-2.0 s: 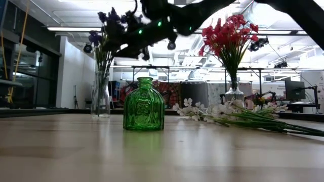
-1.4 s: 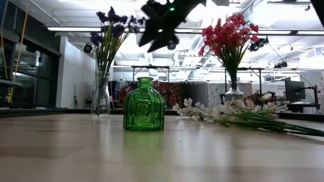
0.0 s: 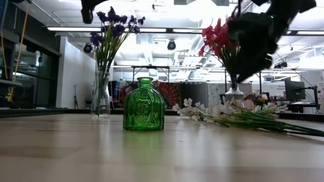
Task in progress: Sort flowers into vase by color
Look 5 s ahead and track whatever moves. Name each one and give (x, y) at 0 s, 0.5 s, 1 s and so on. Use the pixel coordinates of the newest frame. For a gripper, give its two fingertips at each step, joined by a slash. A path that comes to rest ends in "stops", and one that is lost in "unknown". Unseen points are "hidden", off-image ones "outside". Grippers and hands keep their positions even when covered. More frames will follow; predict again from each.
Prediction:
white flower bunch: (256, 120) (256, 120) (256, 120) (248, 111) (239, 101) (230, 90) (223, 2) hidden (156, 13) (151, 21) (148, 31)
robot's left gripper: outside (81, 48)/(85, 32) (79, 69)/(84, 58) (81, 63)/(81, 53) (85, 55)/(83, 43) (110, 20)/(111, 3) outside outside outside outside outside
robot's right gripper: (233, 75)/(237, 82) (264, 80)/(271, 95) (284, 101)/(289, 111) (289, 121)/(302, 120) (295, 137)/(307, 135) (300, 97)/(301, 97) (224, 6)/(224, 6) (176, 0)/(176, 0) (150, 21)/(150, 21) (148, 30)/(148, 30) (147, 50)/(147, 50)

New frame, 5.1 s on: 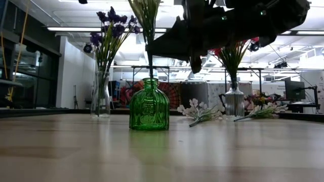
white flower bunch: (148, 33) (149, 38) (144, 43) (142, 44) stops
white flower bunch: (201, 113) (201, 113) (201, 113) (201, 113) (201, 113) (201, 113) (201, 113) (197, 113) (191, 91) (195, 54) (198, 17)
robot's left gripper: outside outside outside outside outside outside (88, 2)/outside (90, 8)/outside (93, 2)/outside outside outside
robot's right gripper: (147, 51)/(147, 51) (146, 48)/(148, 54) (147, 40)/(153, 55) (185, 39)/(192, 55) (185, 84)/(200, 93) (205, 105)/(222, 108) (194, 116)/(210, 120) (210, 125)/(213, 125) (221, 92)/(221, 92) outside (227, 15)/(227, 15)

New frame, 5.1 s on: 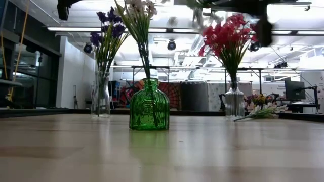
green glass vase: (149, 107) (149, 107) (149, 107) (149, 107) (153, 107) (157, 107) stops
white flower bunch: (198, 9) hidden (166, 11) (160, 18) (156, 25) (153, 34) (152, 41) (152, 44) stops
robot's right gripper: (206, 8)/(206, 8) outside outside (156, 11)/(156, 11) (153, 28)/(153, 28) (151, 43)/(151, 43) (151, 40)/(152, 48) (155, 44)/(155, 54) (207, 55)/(206, 64) (254, 87)/(267, 92) (239, 115)/(252, 119)

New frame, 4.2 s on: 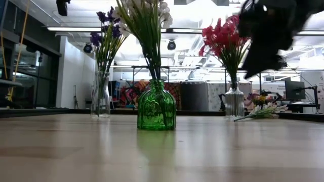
white flower bunch: (263, 112) (263, 112) (263, 112) (263, 114) (263, 117) (262, 121) (253, 120) (248, 121) (248, 121) (244, 113) (222, 74)
clear ribbed glass vase: (234, 103) (234, 103) (234, 103) (233, 102) (230, 102) (227, 102) stops
red flower bunch: (230, 50) (230, 50) (230, 50) (228, 50) (225, 50) (222, 51) stops
robot's right gripper: (240, 69)/(242, 78) (247, 98)/(261, 103) (239, 119)/(253, 122) (252, 125)/(253, 125) (273, 126)/(273, 126) outside outside outside (296, 133)/(296, 131) (312, 138)/(312, 138) (238, 33)/(238, 33)

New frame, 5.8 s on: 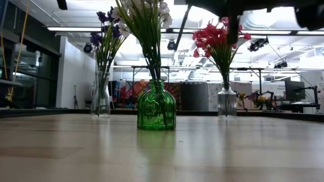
green glass vase: (157, 107) (157, 107) (148, 107) (138, 106) (127, 106) (134, 106) (137, 106) (140, 107) stops
white flower bunch: (144, 45) (144, 45) (137, 44) (127, 42) (117, 40) (128, 48) (130, 48) stops
white flower bunch: (153, 44) (153, 44) (145, 43) (134, 41) (124, 39) (134, 47) (136, 47) stops
white flower bunch: (187, 11) (174, 17) (169, 21) (167, 25) (165, 29) (163, 29) (153, 32) (146, 35) (146, 36) (146, 36) (148, 34)
robot's right gripper: outside (167, 12)/(167, 12) (163, 19)/(163, 19) (159, 32)/(159, 32) (159, 38)/(159, 38) (159, 36)/(159, 36) (140, 37)/(140, 37) (140, 38)/(145, 47) (136, 28)/(145, 39) (141, 27)/(147, 35) (147, 24)/(148, 26)

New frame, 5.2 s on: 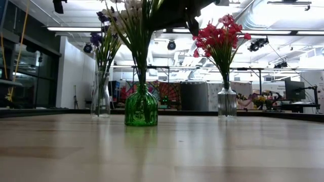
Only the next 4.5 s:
green glass vase: (141, 107) (136, 106) (132, 106) (129, 106) stops
white flower bunch: (133, 48) (128, 48) (123, 48) (119, 48) stops
white flower bunch: (139, 48) (134, 47) (129, 47) (127, 47) stops
robot's right gripper: (149, 28)/(149, 28) (148, 46)/(148, 46) (146, 37)/(150, 42) (178, 22)/(185, 36) (225, 37)/(229, 44) (269, 16)/(269, 17) (251, 24)/(251, 24) (233, 50)/(233, 50) (252, 38)/(252, 38) (252, 78)/(252, 78)

